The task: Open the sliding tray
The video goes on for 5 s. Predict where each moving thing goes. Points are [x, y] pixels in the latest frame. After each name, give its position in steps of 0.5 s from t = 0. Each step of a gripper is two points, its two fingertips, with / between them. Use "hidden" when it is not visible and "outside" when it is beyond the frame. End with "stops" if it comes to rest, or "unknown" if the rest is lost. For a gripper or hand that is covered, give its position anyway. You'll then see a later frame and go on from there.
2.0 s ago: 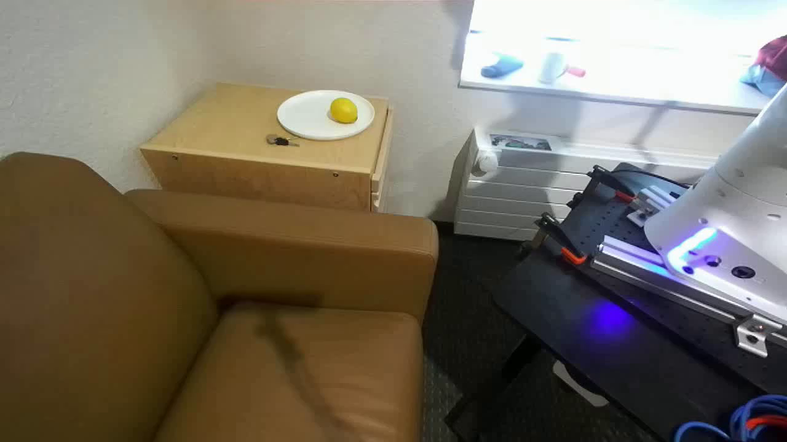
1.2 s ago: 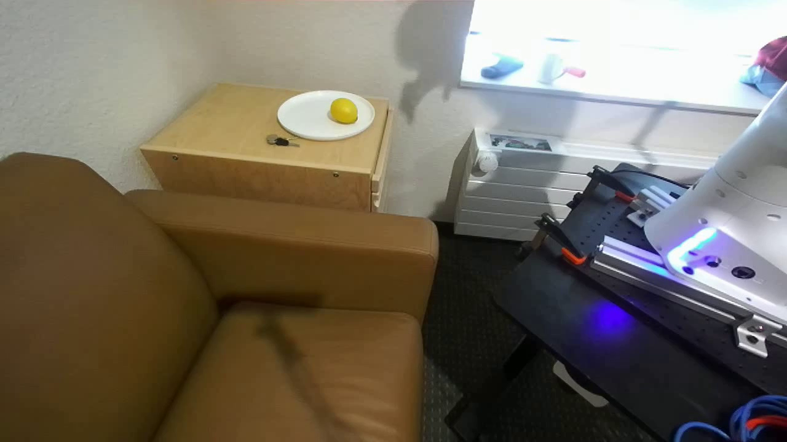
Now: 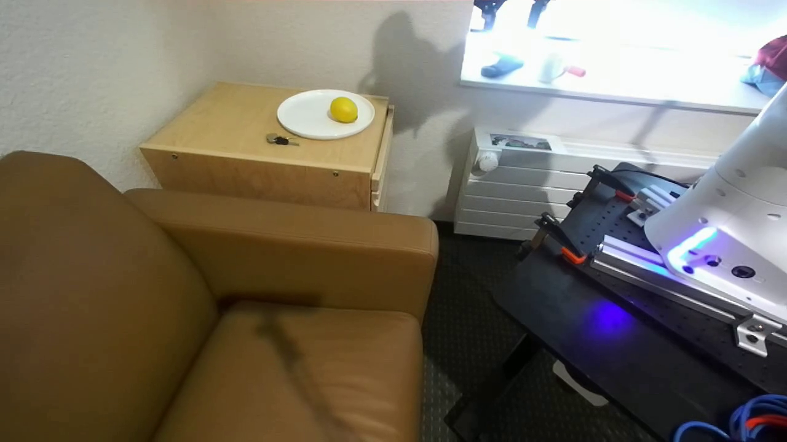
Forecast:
gripper: [527, 26]/[488, 34] [525, 44]/[485, 53] [497, 98]/[456, 101] [489, 115]/[449, 118] [462, 139]/[422, 134] [441, 153]/[403, 144] [440, 153]/[405, 145] [416, 168]/[383, 156] [413, 173]/[380, 162] [414, 177]/[382, 168] [408, 178]/[376, 167]

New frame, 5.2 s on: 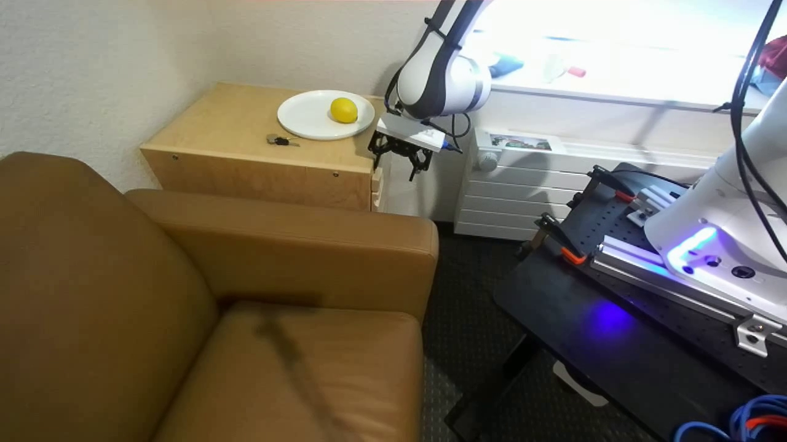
gripper: [408, 178]/[376, 167] [408, 180]/[376, 168] [412, 177]/[381, 167] [425, 173]/[393, 166] [437, 164]/[407, 155] [429, 170]/[399, 161] [416, 178]/[384, 170] [416, 178]/[384, 170] [414, 168]/[381, 159] [413, 168]/[380, 158] [408, 176]/[376, 166]

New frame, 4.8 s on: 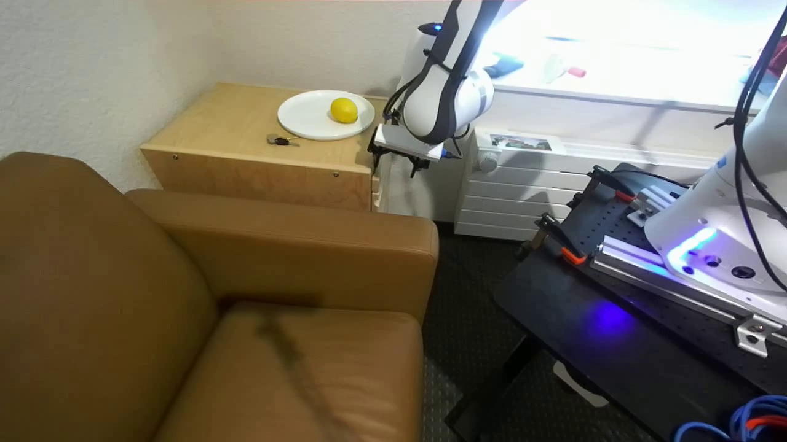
wooden sliding tray: [330, 142] [330, 142] [330, 142] [330, 142] [330, 142] [330, 142] [333, 143] [344, 144] [362, 146] stops
gripper: [409, 174]/[377, 165] [409, 176]/[376, 166] [413, 177]/[380, 169] [410, 178]/[379, 167] [408, 178]/[377, 166] [410, 176]/[379, 166] [414, 173]/[382, 165] [428, 168]/[397, 160] [480, 169]/[452, 162] [484, 143]/[456, 132] [473, 131]/[439, 121]

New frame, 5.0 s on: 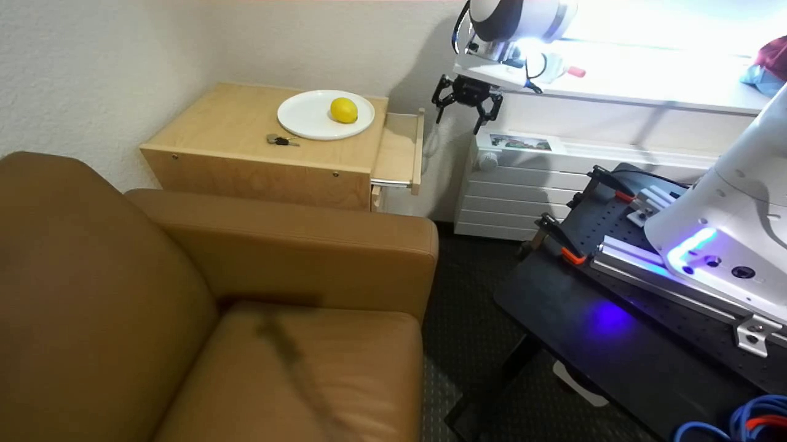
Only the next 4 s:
wooden sliding tray: [363, 146] [363, 146] [363, 146] [363, 146] [363, 146] [364, 146] [382, 149] [408, 150] [419, 152]
gripper: [473, 131]/[439, 121] [463, 140]/[428, 130] [441, 162]/[409, 153] [439, 164]/[407, 154] [441, 167]/[410, 158] [444, 169]/[413, 161] [463, 162]/[433, 153] [489, 154]/[461, 145] [497, 149]/[470, 139]

